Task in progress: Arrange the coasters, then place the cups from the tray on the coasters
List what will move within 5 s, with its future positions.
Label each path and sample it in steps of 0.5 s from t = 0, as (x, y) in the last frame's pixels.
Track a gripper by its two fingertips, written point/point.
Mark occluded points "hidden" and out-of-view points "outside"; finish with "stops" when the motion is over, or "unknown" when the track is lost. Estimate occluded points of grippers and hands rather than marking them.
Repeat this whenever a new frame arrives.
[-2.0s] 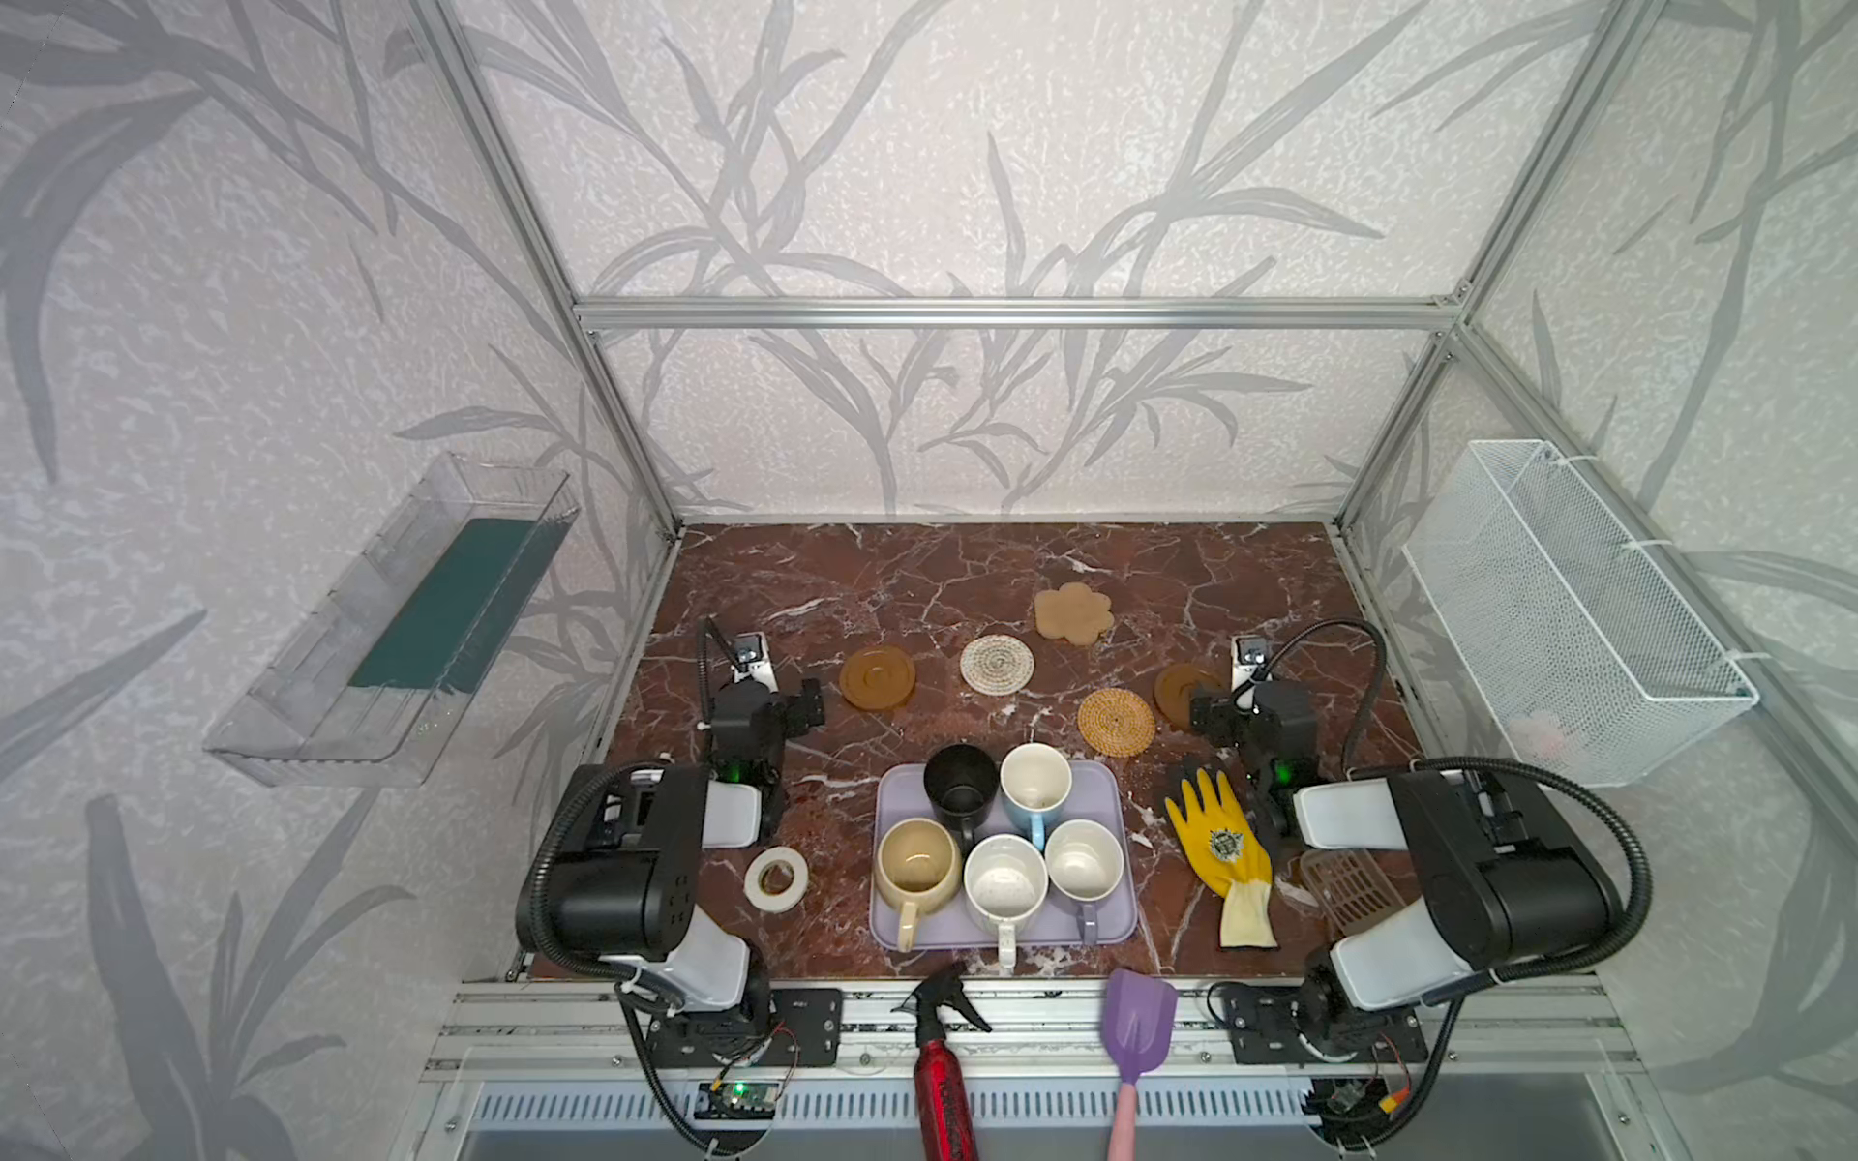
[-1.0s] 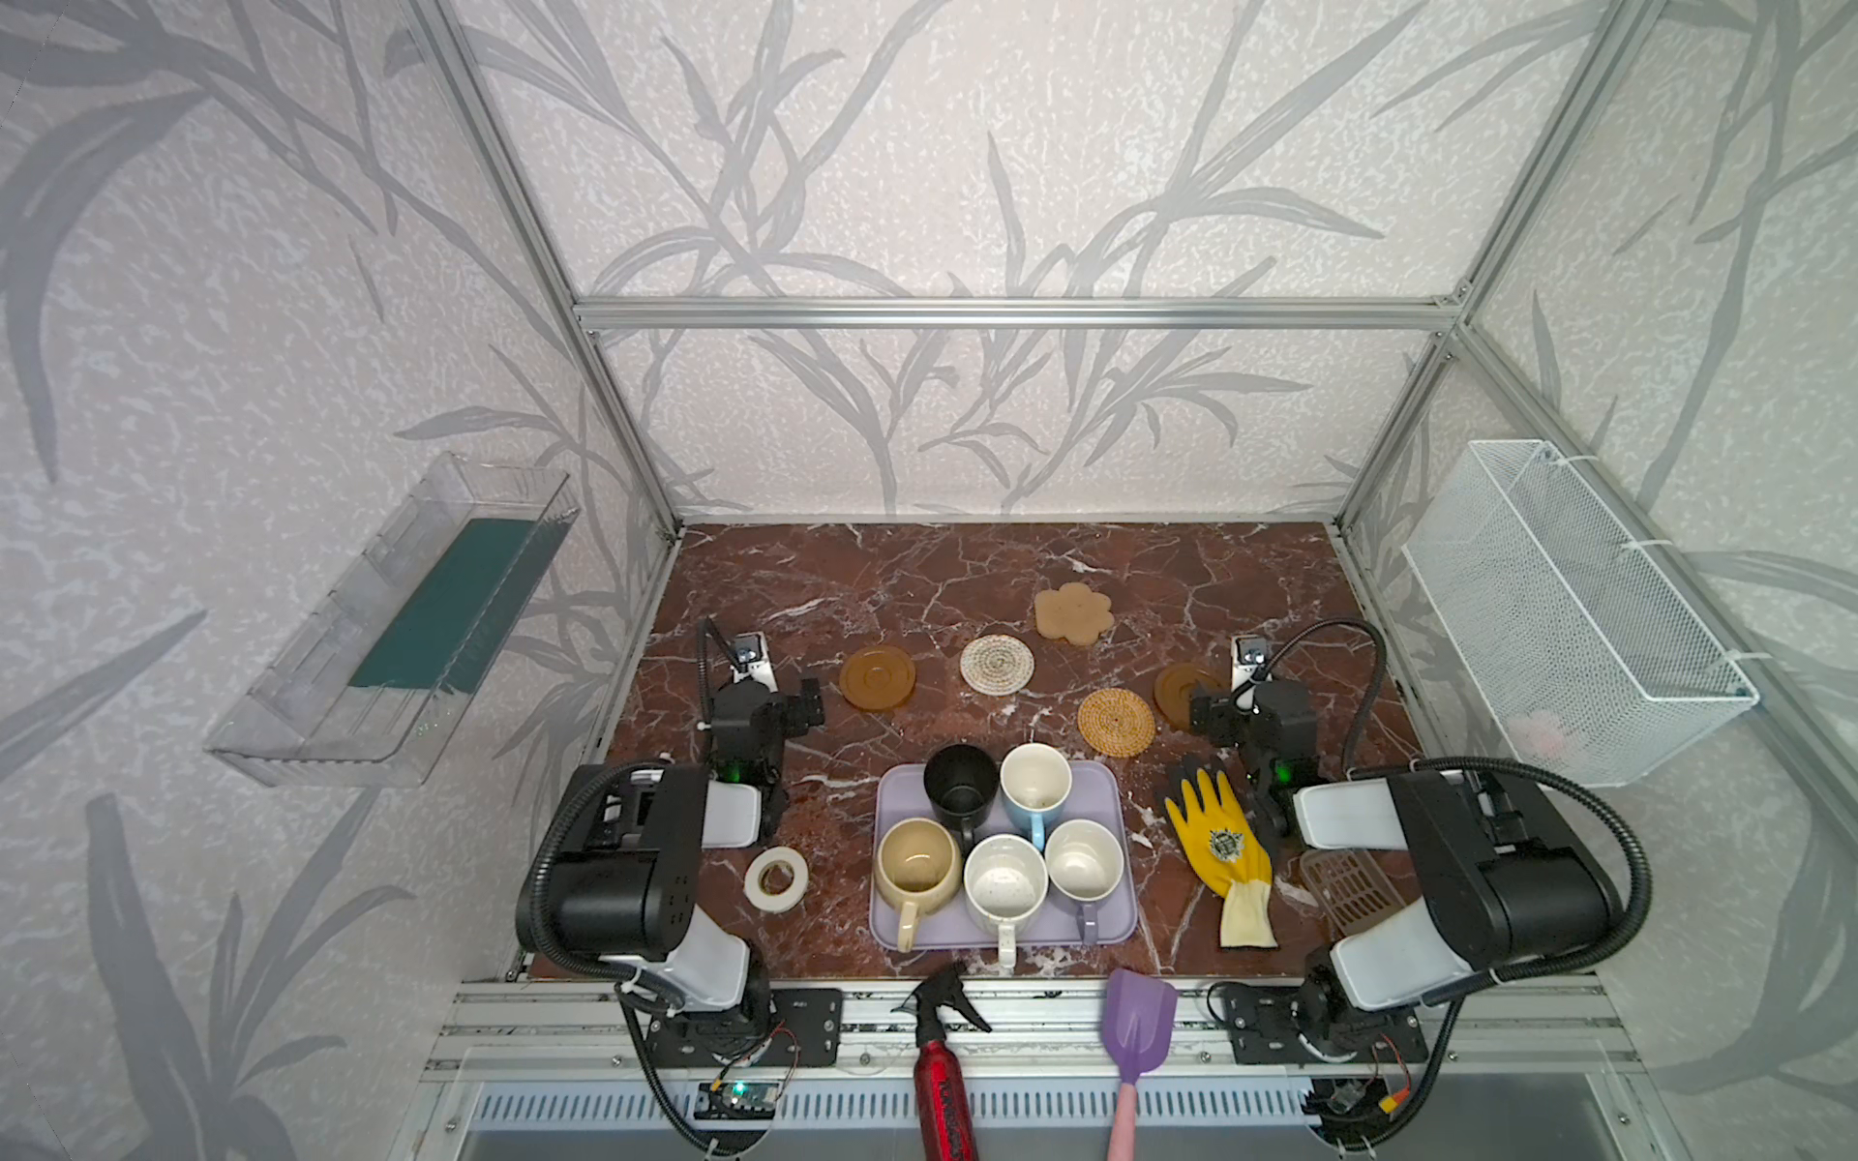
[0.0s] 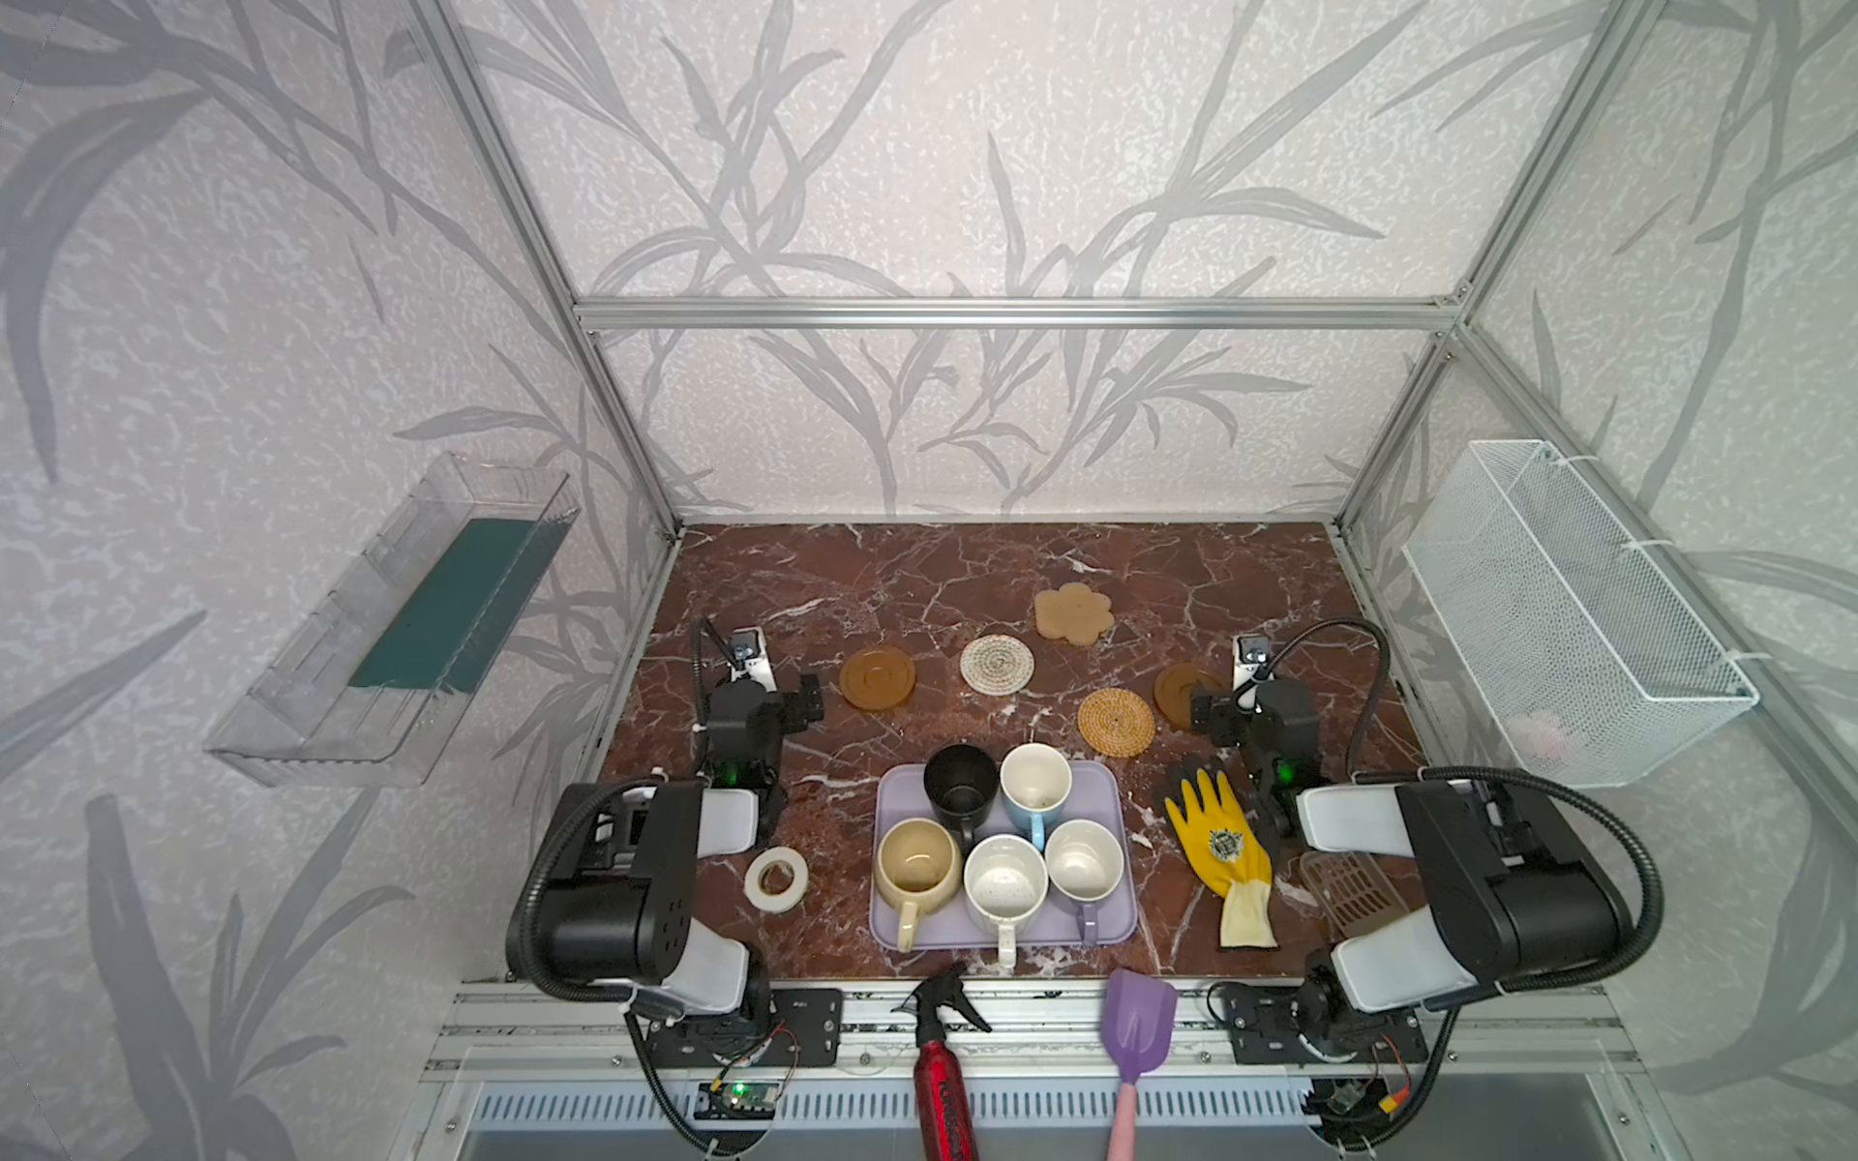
robot's left gripper: (732, 673)/(803, 664) (710, 644)/(787, 632) (744, 625)/(810, 601) (818, 626)/(881, 602) (827, 683)/(879, 665) (834, 685)/(879, 670) (837, 692)/(876, 680) (827, 685)/(860, 675) (820, 679)/(852, 669) (805, 667)/(857, 653) (846, 619)/(916, 607)
robot's right gripper: (1202, 681)/(1274, 678) (1219, 657)/(1295, 660) (1194, 650)/(1263, 656) (1145, 644)/(1210, 644) (1088, 643)/(1152, 635) (1055, 654)/(1116, 644) (976, 678)/(1032, 656) (966, 687)/(1020, 665) (966, 688)/(1021, 665) (970, 688)/(1026, 666) (986, 662)/(1046, 642)

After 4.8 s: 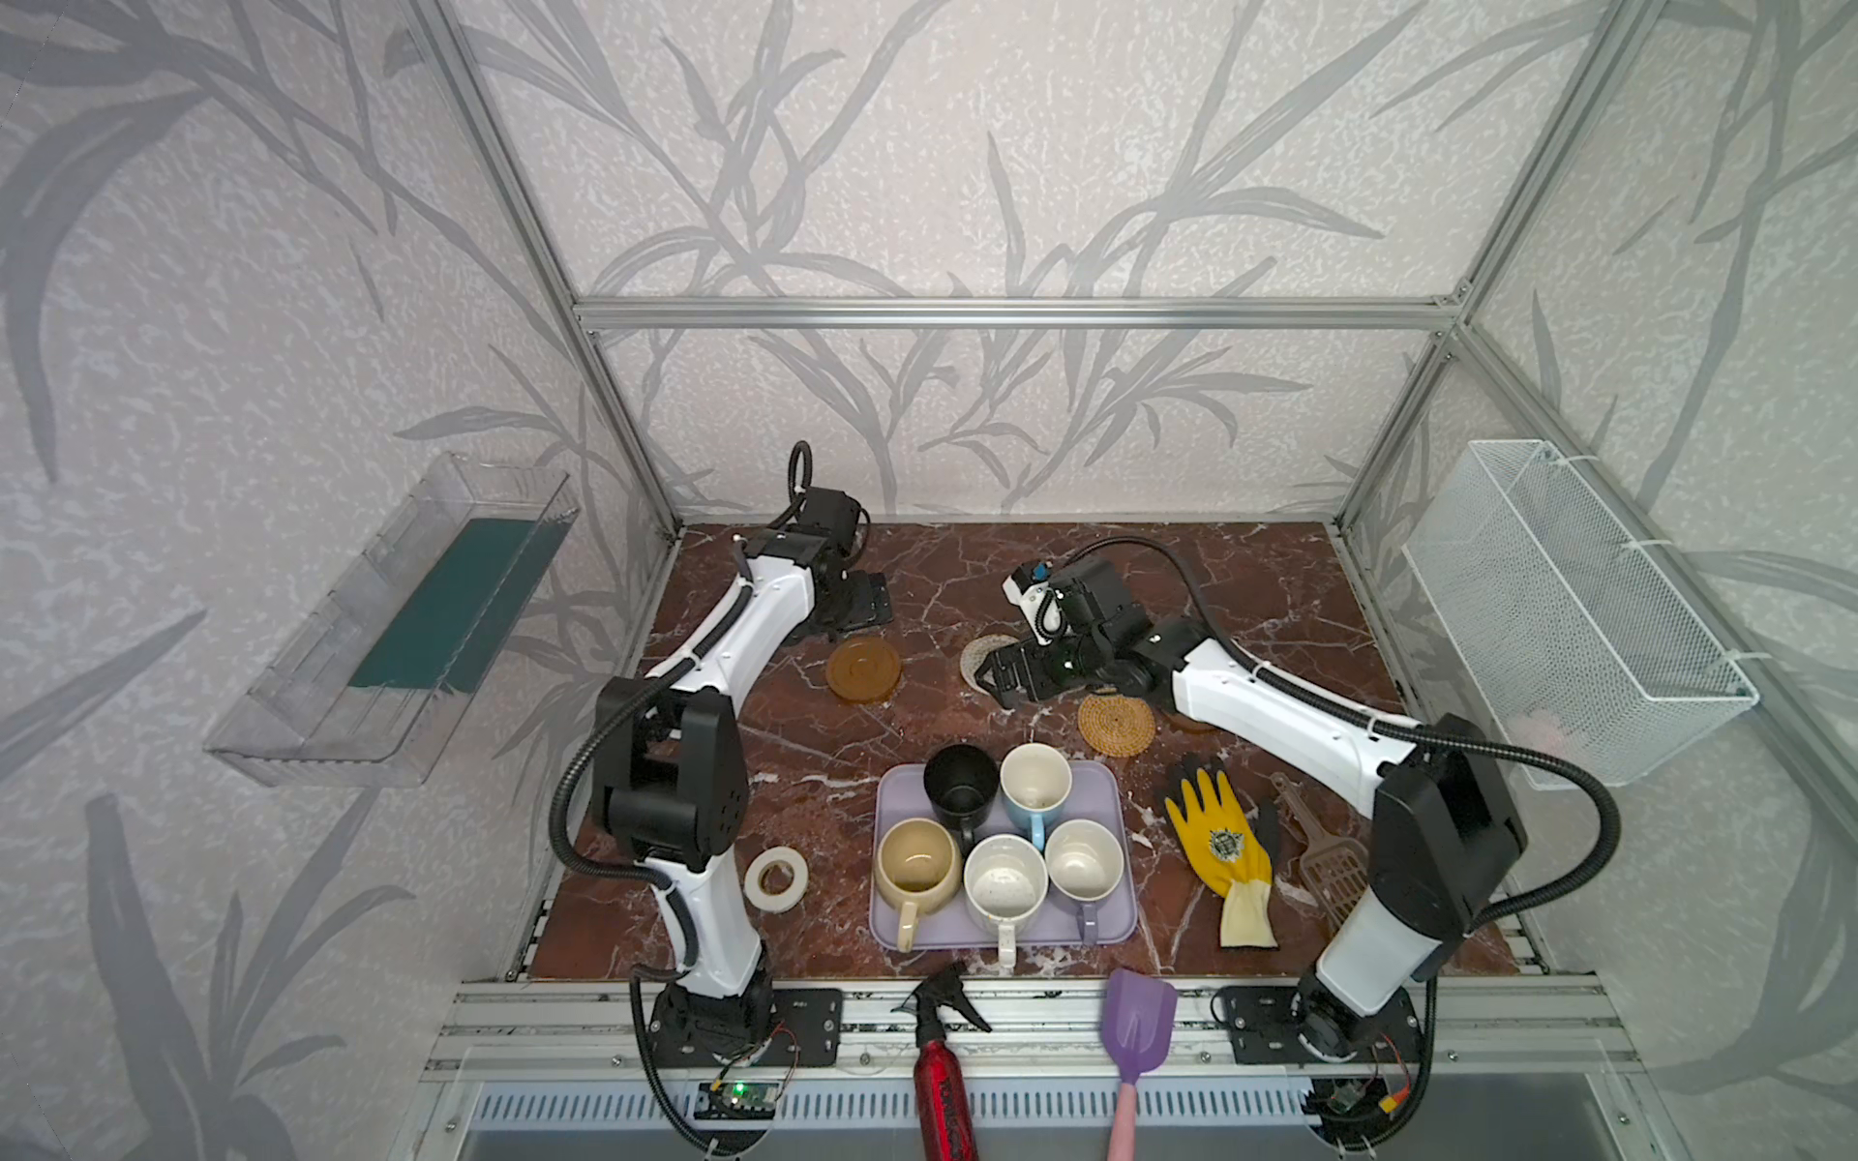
round white patterned coaster: (996, 665) (996, 665) (996, 665) (996, 665) (987, 665) (970, 665) (949, 667) stops
robot's left gripper: (810, 630)/(879, 614) (883, 620)/(951, 610) (932, 642)/(992, 638) (955, 643)/(1000, 642) (959, 651)/(993, 653) (936, 649)/(963, 653) (912, 653)/(938, 657) stops
robot's right gripper: (976, 678)/(1034, 657) (1007, 659)/(1068, 643) (1045, 657)/(1106, 652) (1052, 651)/(1111, 649) (1045, 659)/(1102, 659) (1040, 659)/(1096, 661) stops

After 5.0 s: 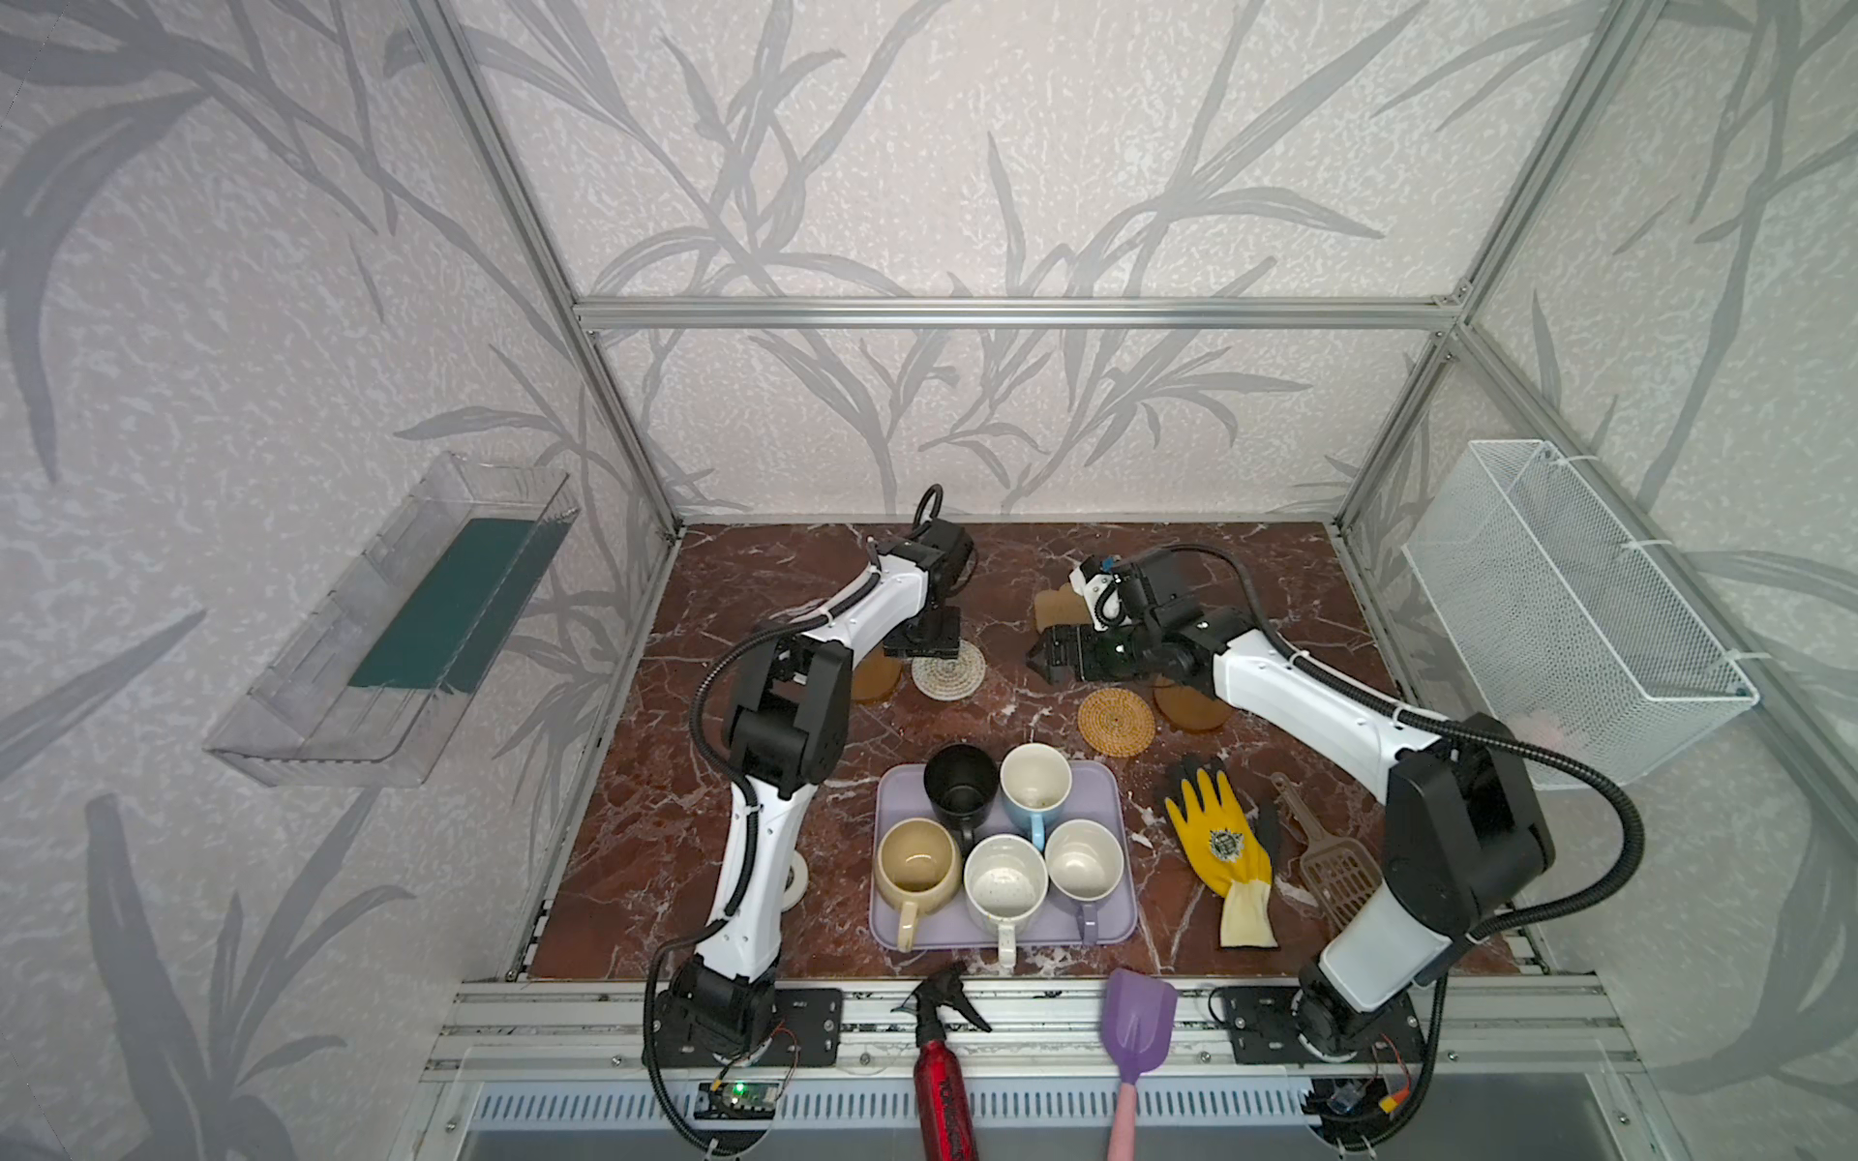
robot's left gripper: (905, 653)/(943, 654) (885, 612)/(956, 607) (910, 657)/(977, 644) (933, 665)/(994, 646) (935, 667)/(996, 648) (937, 661)/(998, 643) (946, 642)/(1007, 626) (954, 625)/(1015, 613) (939, 629)/(998, 615) (929, 631)/(988, 615) (925, 638)/(984, 622)
robot's right gripper: (1026, 661)/(1084, 660) (1050, 673)/(1111, 670) (1090, 722)/(1155, 717) (1096, 740)/(1150, 737) (1084, 715)/(1137, 714) (1074, 693)/(1132, 697) (1074, 634)/(1129, 644) (1073, 610)/(1123, 618) (1067, 606)/(1112, 607) (1069, 615)/(1107, 605) (1059, 637)/(1090, 619)

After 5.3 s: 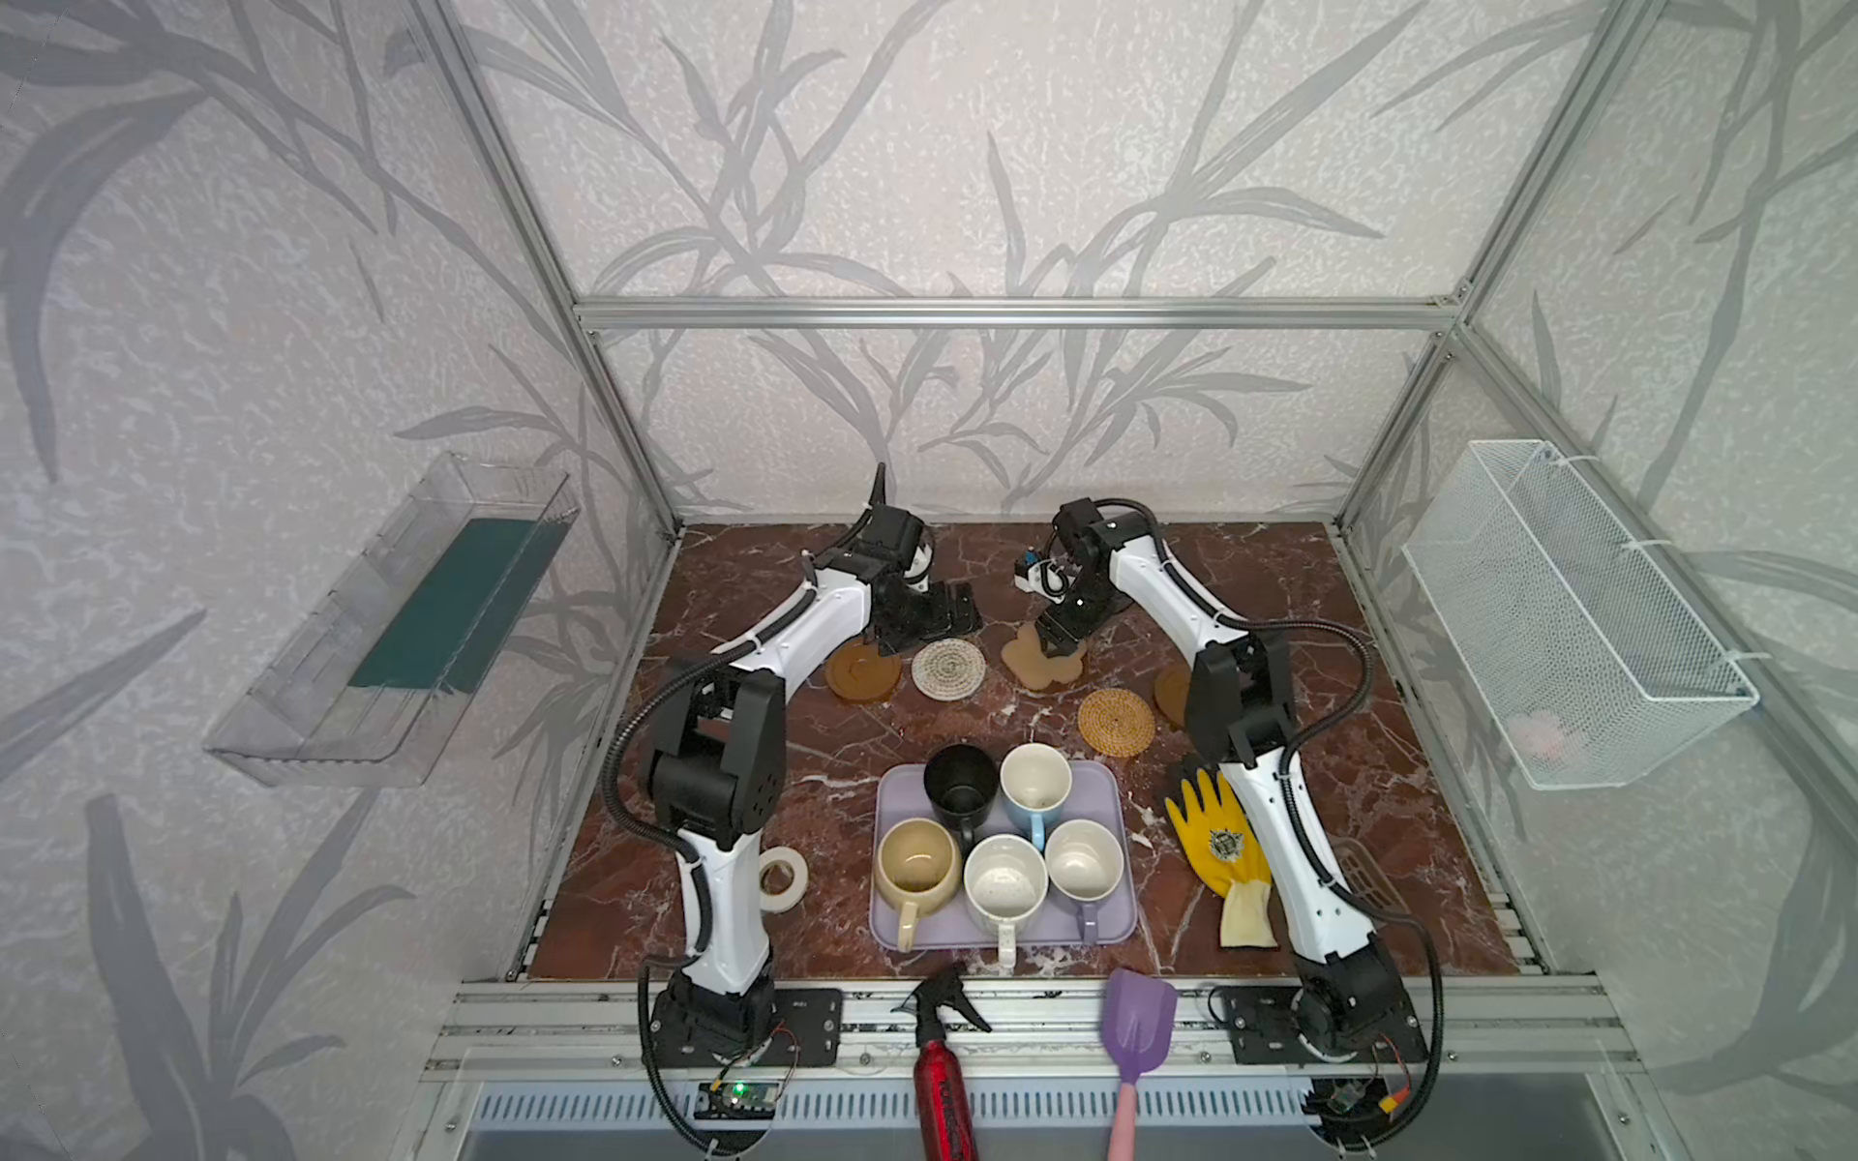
robot's right gripper: (1045, 654)/(1071, 630) (1043, 655)/(1072, 625) (1051, 658)/(1110, 655) (1044, 644)/(1093, 648) (1043, 656)/(1086, 660) (1050, 662)/(1085, 661) (1050, 657)/(1078, 646) (1046, 657)/(1070, 640) (1038, 655)/(1062, 638) stops

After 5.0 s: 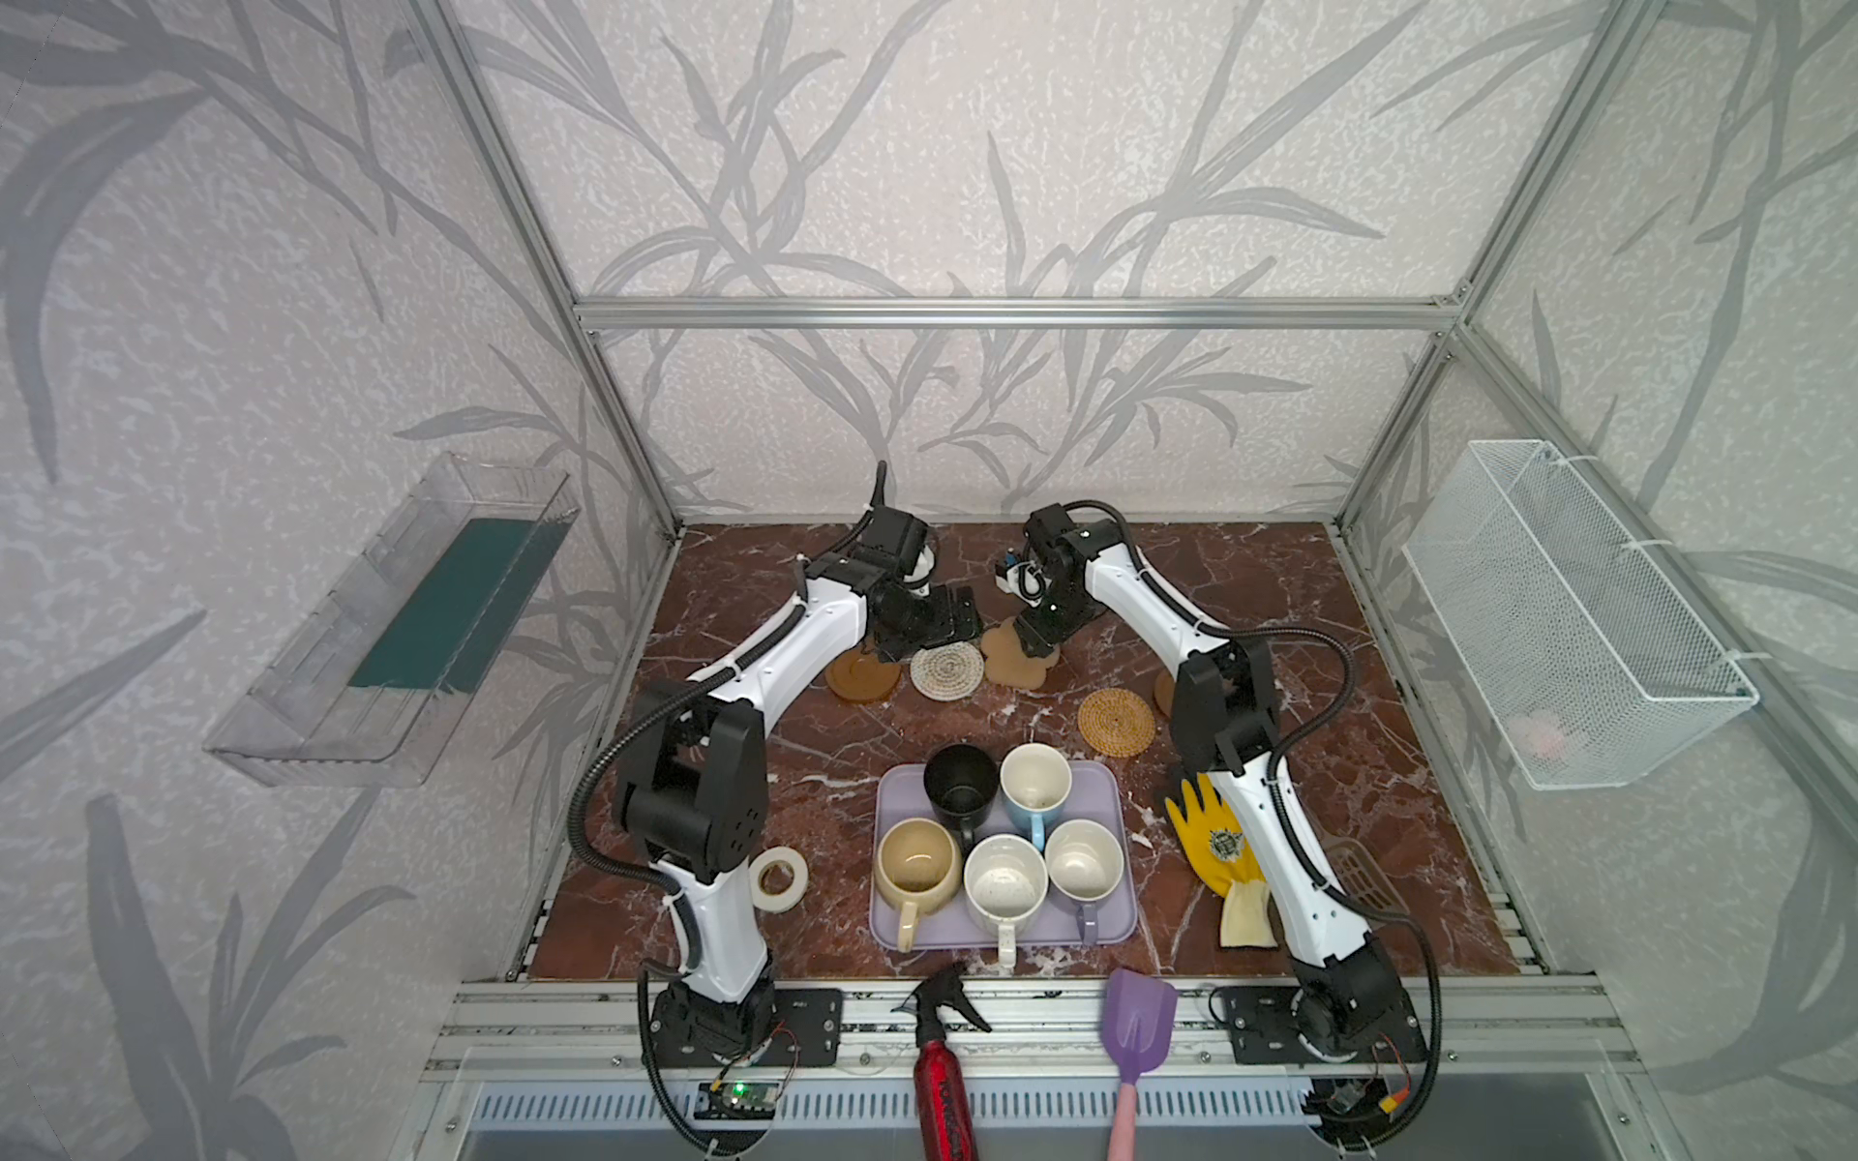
round woven rattan coaster: (1115, 720) (1115, 720) (1115, 720) (1115, 720) (1115, 720) (1115, 720) (1115, 720) (1113, 713) (1108, 691) (1104, 672) (1101, 666)
robot's left gripper: (923, 645)/(984, 629) (924, 645)/(984, 628) (924, 643)/(984, 625) (924, 643)/(984, 625) (940, 621)/(1004, 605) (999, 678)/(1063, 671) (996, 682)/(1061, 675) (998, 667)/(1064, 660) stops
robot's right gripper: (1028, 652)/(1054, 632) (1028, 651)/(1054, 631) (1032, 650)/(1058, 629) (1032, 643)/(1061, 621) (1052, 619)/(1109, 585) (1097, 710)/(1162, 692) (1106, 726)/(1140, 723) (1100, 730)/(1131, 727) (1097, 701)/(1127, 699) (1094, 677)/(1124, 675) (1092, 677)/(1122, 675)

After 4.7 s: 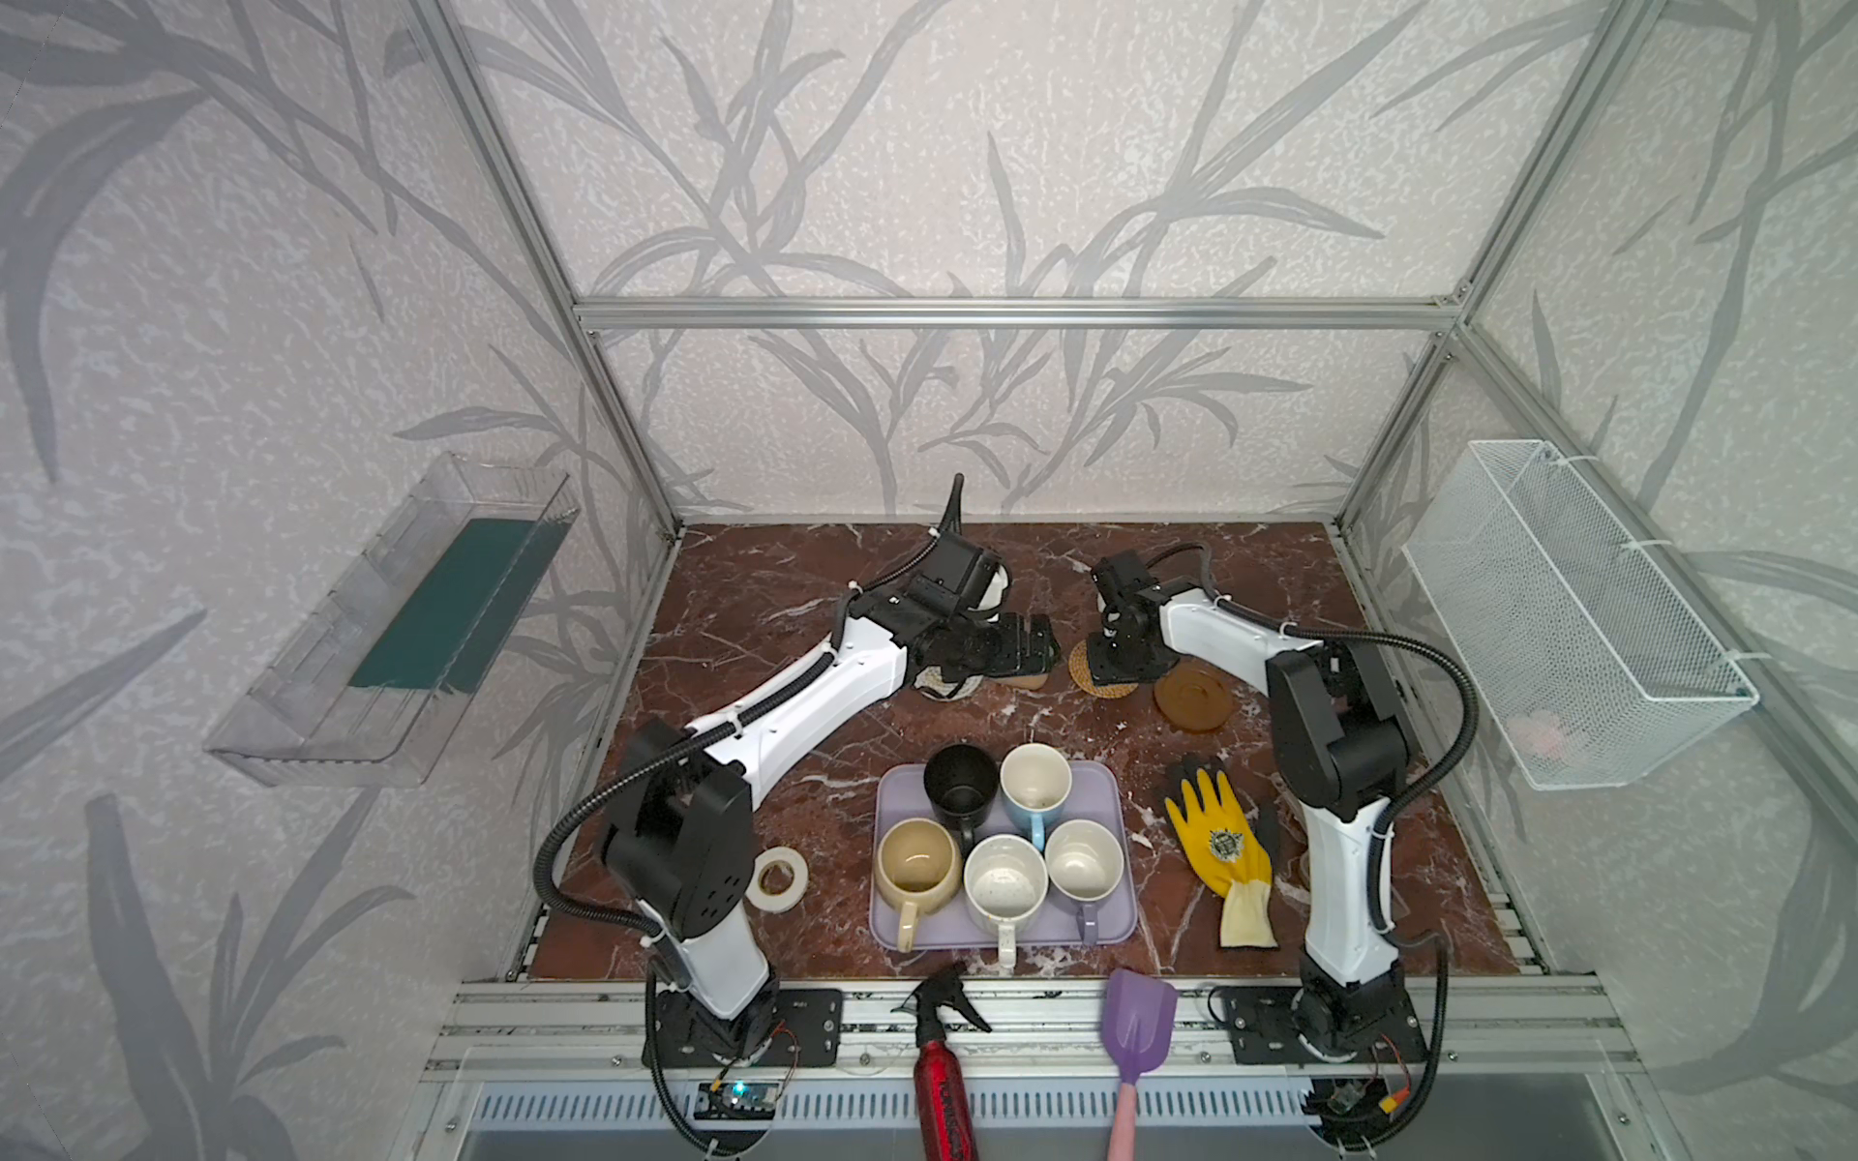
robot's left gripper: (993, 662)/(1059, 654) (993, 662)/(1059, 653) (986, 658)/(1053, 648) (983, 676)/(1048, 665) (1049, 666)/(1115, 662) (1068, 664)/(1136, 661) stops
robot's right gripper: (1094, 677)/(1123, 675) (1089, 675)/(1119, 673) (1085, 645)/(1143, 643) (1129, 670)/(1200, 667) (1174, 690)/(1245, 698) (1190, 697)/(1238, 703) (1202, 700)/(1245, 706) (1201, 703)/(1240, 708) (1197, 690)/(1232, 695) (1192, 674)/(1225, 678) (1188, 668)/(1222, 673)

